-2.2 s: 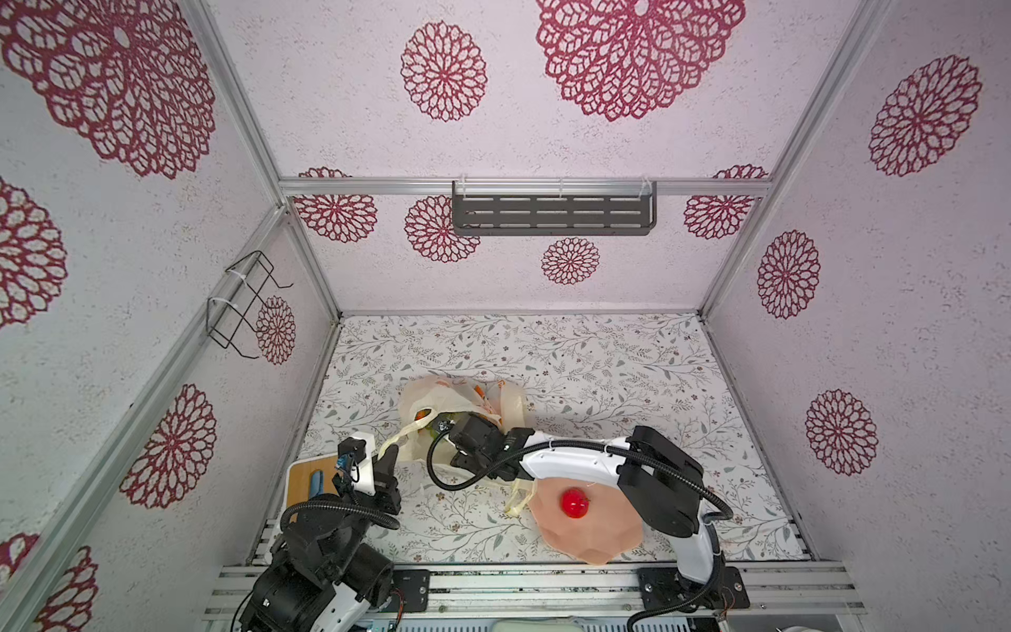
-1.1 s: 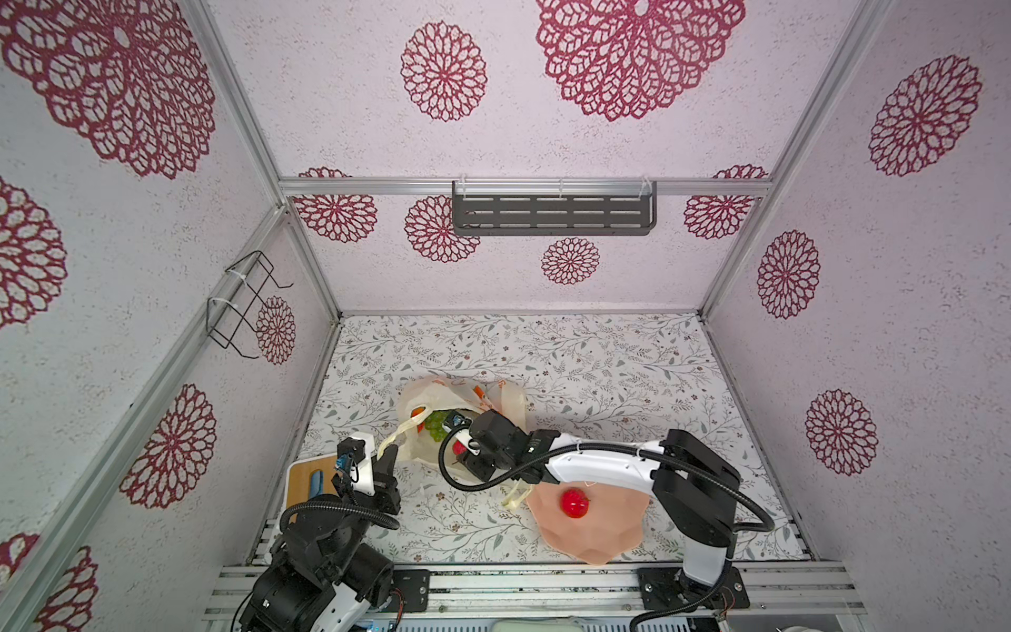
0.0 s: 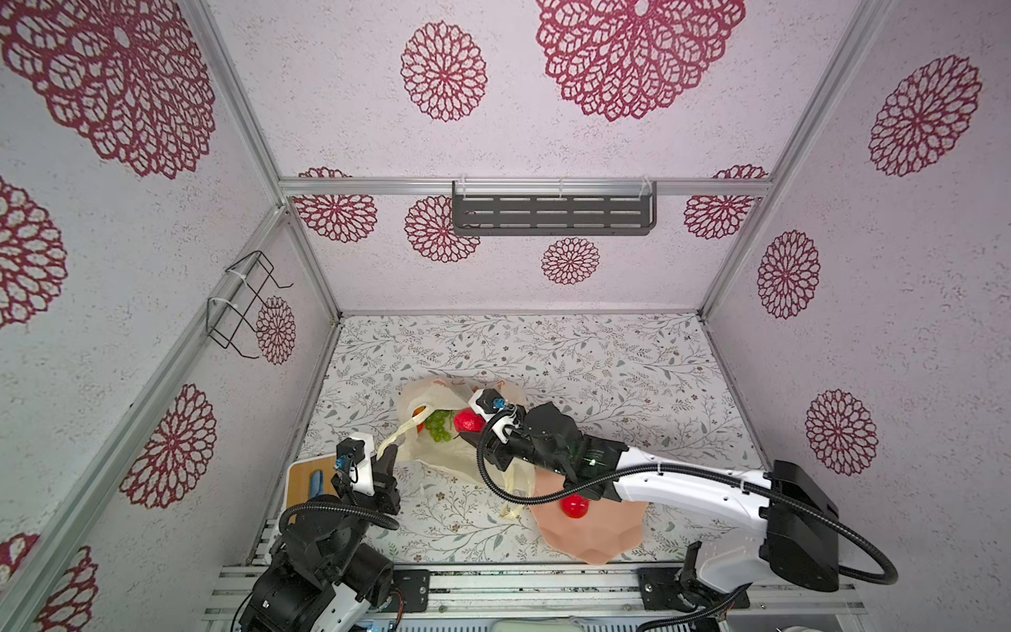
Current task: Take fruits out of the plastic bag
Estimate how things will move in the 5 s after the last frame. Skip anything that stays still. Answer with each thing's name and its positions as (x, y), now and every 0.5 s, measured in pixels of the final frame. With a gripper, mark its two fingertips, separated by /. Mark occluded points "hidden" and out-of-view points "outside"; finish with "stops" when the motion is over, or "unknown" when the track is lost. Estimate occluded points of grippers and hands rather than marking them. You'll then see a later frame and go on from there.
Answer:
red apple with stem: (469, 422) (531, 434) (602, 450) hidden hidden hidden (594, 491) stops
robot's right gripper: (463, 431)/(476, 411) (522, 443)/(538, 426) (589, 457)/(609, 452) (606, 470)/(626, 470) (601, 478)/(621, 480) (593, 483)/(616, 483) (586, 479)/(613, 479) (589, 469)/(615, 469) (560, 438)/(579, 432) (503, 435)/(511, 426) (455, 447)/(459, 440)

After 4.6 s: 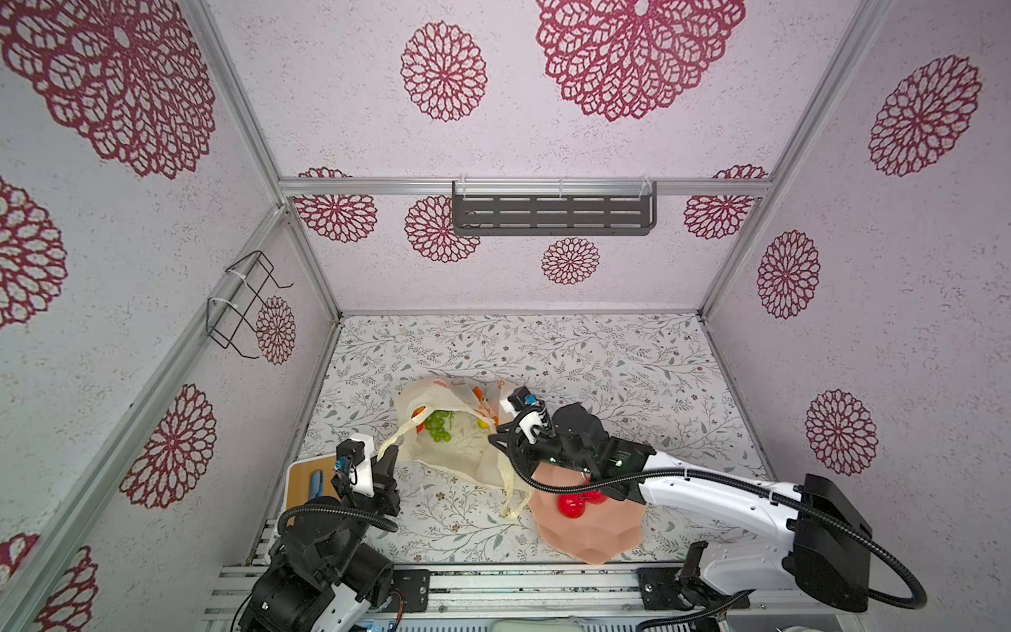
robot's right gripper: (488, 439)/(495, 429) (451, 451)/(455, 442) (448, 442)/(455, 429) (467, 410)/(480, 395) (473, 410)/(493, 392) (474, 422)/(500, 401) (474, 426)/(497, 407) (476, 427)/(483, 420) (464, 418)/(468, 414) (454, 425)/(467, 410) (464, 409)/(488, 390)

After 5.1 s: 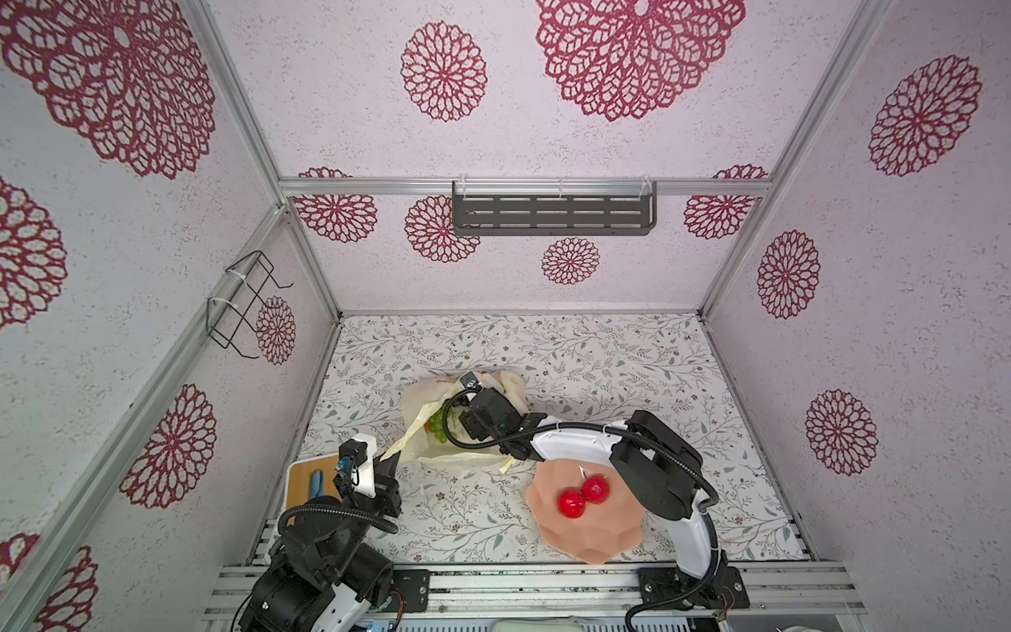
robot's right gripper: (467, 411)/(491, 392) (470, 419)/(494, 401) (472, 418)/(485, 408) (468, 418)/(475, 412) (460, 418)/(471, 407) (450, 430)/(451, 428) (457, 428)/(457, 423) (473, 440)/(472, 435) (459, 419)/(459, 406) (475, 400)/(480, 381) (470, 413)/(485, 388)

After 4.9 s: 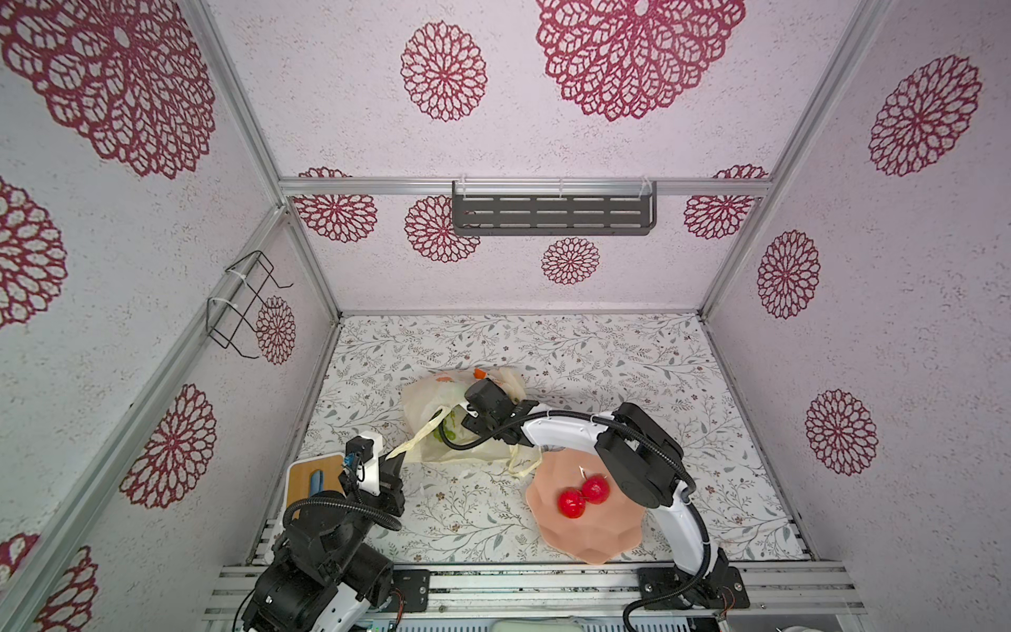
red-yellow mango: hidden hidden hidden hidden hidden hidden hidden (483, 425) (532, 437) (594, 502) (614, 521)
robot's right gripper: (471, 413)/(485, 389) (465, 412)/(481, 392) (455, 427)/(470, 405) (466, 414)/(486, 392) (470, 421)/(491, 399) (468, 422)/(479, 409) (452, 424)/(462, 410) (456, 426)/(466, 410) (516, 438)/(529, 424) (578, 484)/(597, 482) (601, 504)/(620, 505)

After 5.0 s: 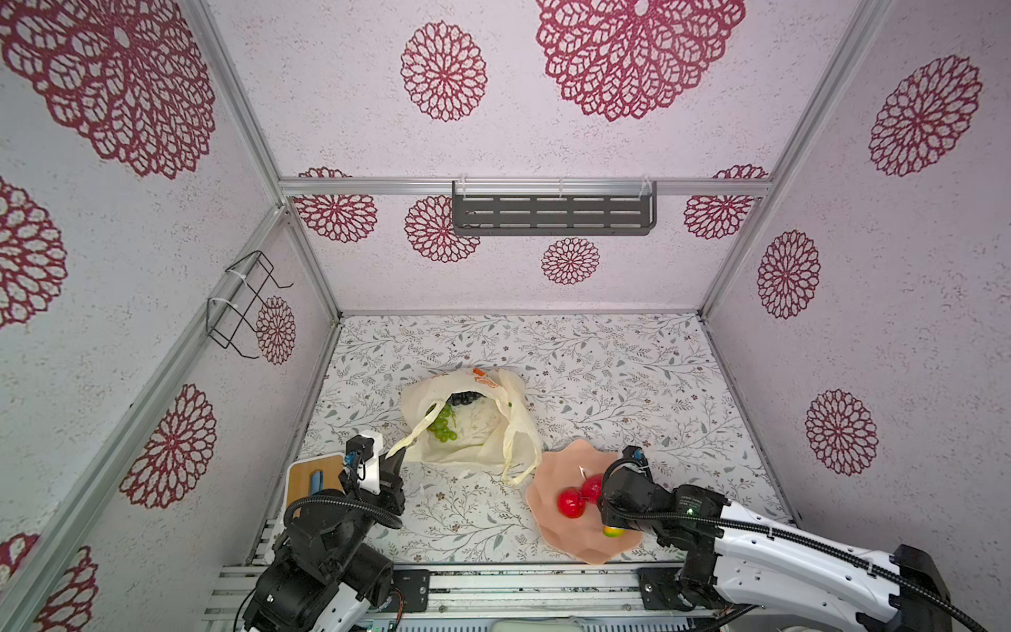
robot's left gripper: (402, 448)/(403, 448) (402, 448)/(404, 448) (407, 450)/(408, 450) (412, 453)/(418, 456) (401, 446)/(418, 453) (414, 433)/(415, 434) (394, 446)/(395, 446) (416, 456)/(417, 457) stops
robot's right gripper: (600, 503)/(619, 504) (597, 505)/(619, 506) (587, 480)/(611, 477) (471, 426)/(477, 418) (429, 435)/(436, 423) (432, 457)/(435, 446) (442, 422)/(455, 405) (463, 410)/(485, 395) (453, 405)/(475, 391) (437, 394)/(461, 382) (472, 406)/(496, 391)

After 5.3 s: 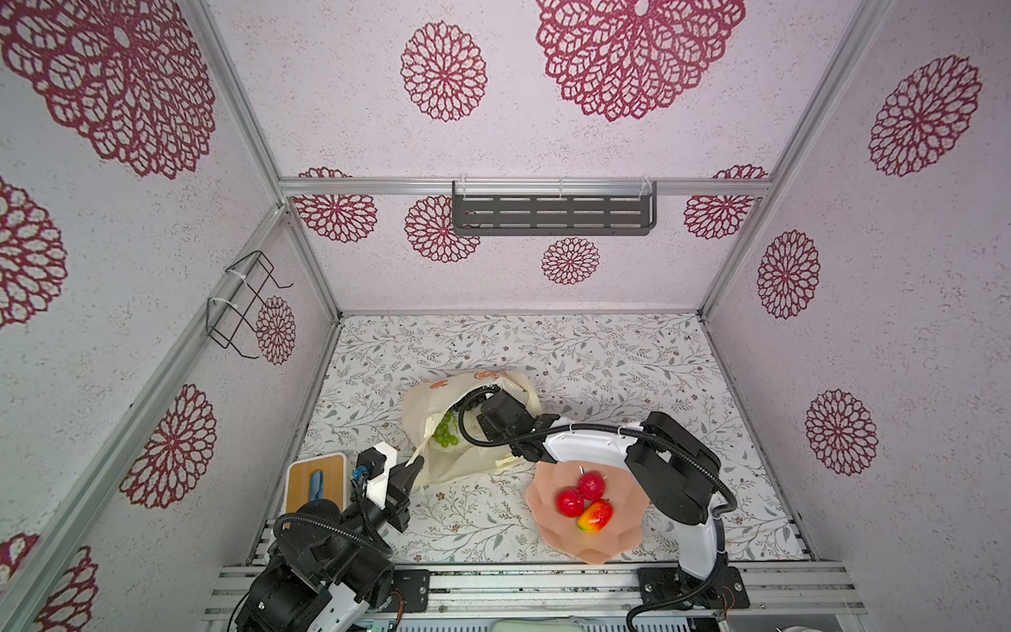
orange-red peach: hidden hidden hidden hidden (480, 408) (475, 412) (473, 433) (506, 455) (608, 461) hidden hidden
robot's right gripper: (487, 413)/(512, 397) (488, 417)/(510, 403) (474, 420)/(495, 405) (472, 407)/(496, 394) (478, 413)/(495, 402) (466, 419)/(481, 407) (466, 442)/(477, 427) (501, 464)/(512, 445) (600, 467)/(622, 464) (611, 481)/(635, 480) (607, 490)/(633, 489)

